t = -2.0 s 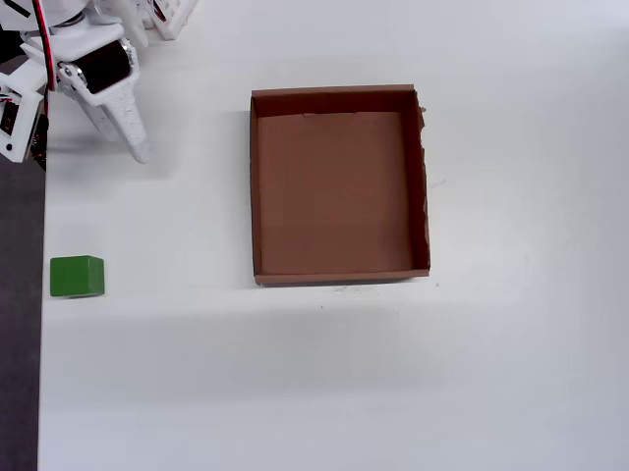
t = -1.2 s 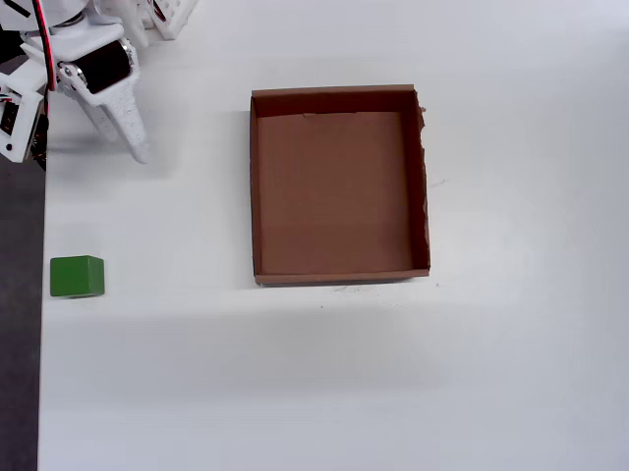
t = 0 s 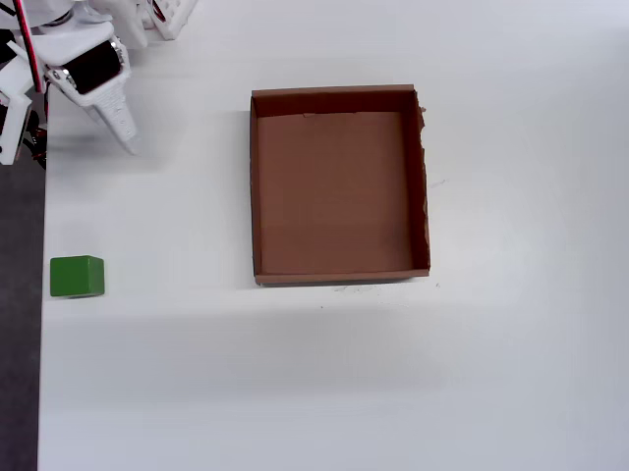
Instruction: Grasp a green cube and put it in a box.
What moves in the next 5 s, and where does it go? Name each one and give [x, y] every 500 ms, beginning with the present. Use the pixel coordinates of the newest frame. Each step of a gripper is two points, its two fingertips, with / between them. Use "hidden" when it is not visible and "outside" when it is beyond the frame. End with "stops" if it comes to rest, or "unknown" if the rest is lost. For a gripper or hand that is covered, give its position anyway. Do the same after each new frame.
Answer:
green cube: [77, 277] [77, 277] [77, 277] [77, 277] [77, 277] [77, 277] [77, 277] [73, 278] [73, 278] [121, 258] [170, 238]
gripper: [97, 100]/[104, 109] [79, 119]/[88, 126] [66, 150]/[85, 162] [48, 186]/[72, 194] [36, 223]/[60, 229] [38, 248]/[64, 252] [26, 249]/[52, 252] [31, 273]/[56, 275] [45, 275]/[58, 276] [52, 273]/[54, 273] [80, 251]/[81, 251]

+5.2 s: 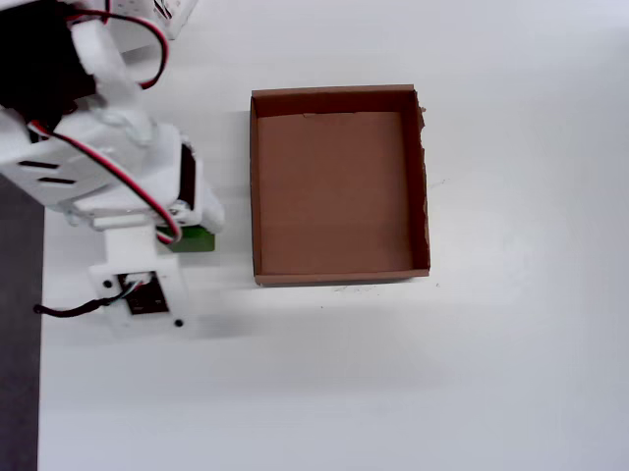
green cube: [190, 231] hidden hidden hidden hidden [332, 183] stops
gripper: [136, 226]/[137, 226] [252, 151]/[253, 151] [290, 169]/[291, 169] [299, 174]/[300, 173] [286, 191]/[297, 190] [88, 163]/[98, 169] [96, 95]/[103, 101] stops

